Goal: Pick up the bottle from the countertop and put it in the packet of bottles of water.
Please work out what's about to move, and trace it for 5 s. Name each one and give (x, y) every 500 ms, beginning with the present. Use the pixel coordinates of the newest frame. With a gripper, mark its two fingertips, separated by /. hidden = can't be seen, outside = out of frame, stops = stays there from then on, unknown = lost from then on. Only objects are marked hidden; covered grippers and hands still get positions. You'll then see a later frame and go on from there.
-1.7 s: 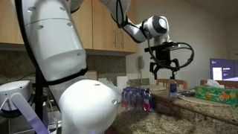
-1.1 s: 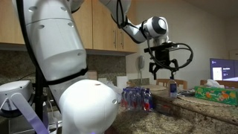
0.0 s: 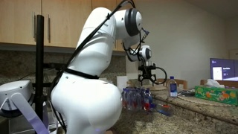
water bottle with blue cap and red label: (148, 100) (148, 100) (149, 101) (149, 101) (149, 102) (148, 101) (147, 101) (147, 101) (147, 101) (147, 100) (147, 95)
gripper: (153, 86)/(143, 86) (152, 87)/(143, 88) (155, 91)/(146, 91) (155, 92)/(149, 93) (151, 93)/(149, 93) (154, 92)/(149, 92) (155, 91)/(145, 91) (153, 93)/(143, 93) (150, 95)/(144, 94) (149, 94)/(145, 94) (148, 88)/(144, 88)

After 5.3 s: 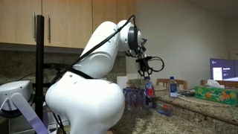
water bottle with blue cap and red label: (149, 87) (149, 85) (144, 81) (138, 78) (135, 79) (135, 80) stops
gripper: (150, 80)/(146, 80) (151, 77)/(147, 78) (143, 74)/(140, 75) (139, 71)/(136, 71) (137, 74)/(134, 74) (137, 73)/(133, 73) (136, 74)/(132, 74) (135, 74)/(131, 74) (137, 74)/(131, 75) (137, 75)/(128, 75) (138, 73)/(129, 73)

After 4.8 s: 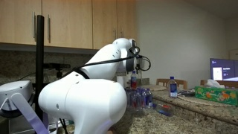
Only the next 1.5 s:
gripper: (137, 74)/(128, 74) (139, 69)/(130, 70) (147, 57)/(138, 58) (160, 54)/(150, 57)

